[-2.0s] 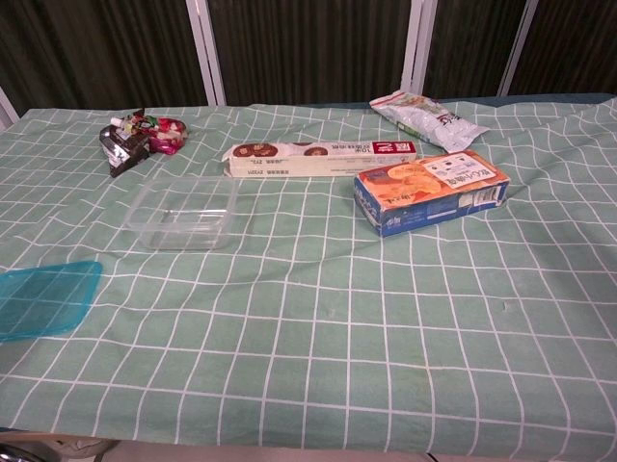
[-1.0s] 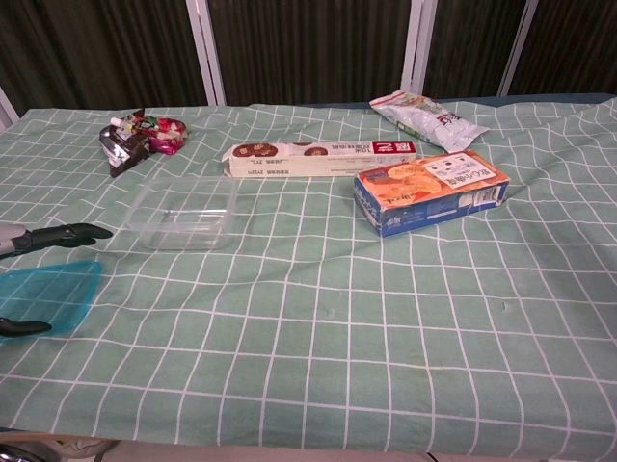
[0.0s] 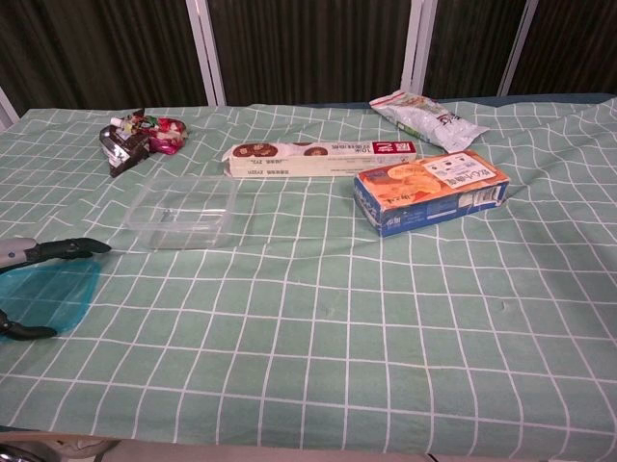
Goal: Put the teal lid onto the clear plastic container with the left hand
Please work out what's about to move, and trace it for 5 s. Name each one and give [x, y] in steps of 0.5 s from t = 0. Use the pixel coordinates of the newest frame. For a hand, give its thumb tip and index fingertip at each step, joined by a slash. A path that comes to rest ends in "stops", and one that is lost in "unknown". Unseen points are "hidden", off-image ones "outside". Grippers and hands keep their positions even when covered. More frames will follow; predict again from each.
teal plastic lid: [29, 301] [25, 297] [15, 280] [16, 211] [98, 169] [158, 167] [175, 182] [178, 191] [175, 197] stops
left robot hand: [57, 332]/[93, 254] [57, 329]/[89, 253] [37, 315]/[90, 239] [20, 252]/[75, 170] [121, 212]/[175, 139] [184, 206]/[231, 147] [203, 217]/[243, 164] [206, 225]/[243, 174] [204, 229]/[239, 180] stops

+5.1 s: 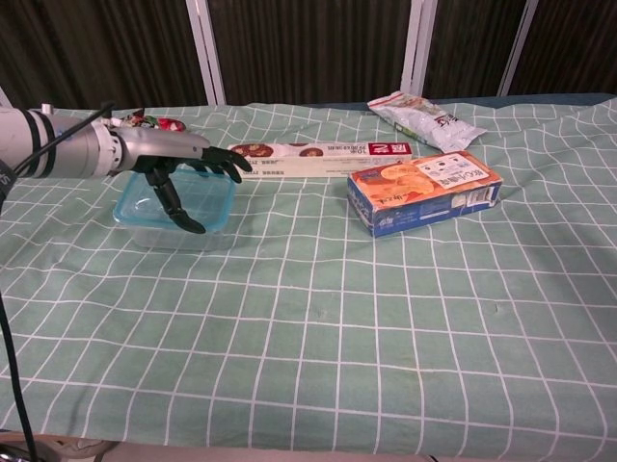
teal plastic lid: [175, 198] [176, 199] [173, 203] [170, 204] stops
clear plastic container: [176, 214] [176, 215] [174, 216] [171, 217] stops
left robot hand: [205, 231]/[240, 182] [206, 232]/[240, 183] [201, 232]/[236, 179] [198, 234]/[233, 181] [195, 238]/[230, 185] [193, 240]/[229, 187] [192, 240]/[222, 184] [189, 237]/[212, 177] [173, 235]/[204, 169] [146, 261]/[189, 199] [146, 262]/[187, 206]

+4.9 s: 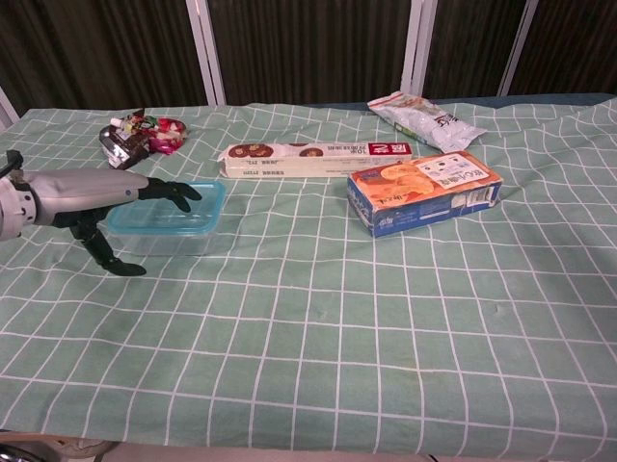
left robot hand: [147, 271]/[189, 211] [142, 225]/[177, 187] [114, 228]/[141, 209] [112, 238]/[141, 218] [115, 243]/[145, 221] [123, 223]/[152, 201] [132, 193]/[160, 176] [131, 200]/[155, 188] [128, 208]/[151, 195] [128, 213]/[152, 198] outside

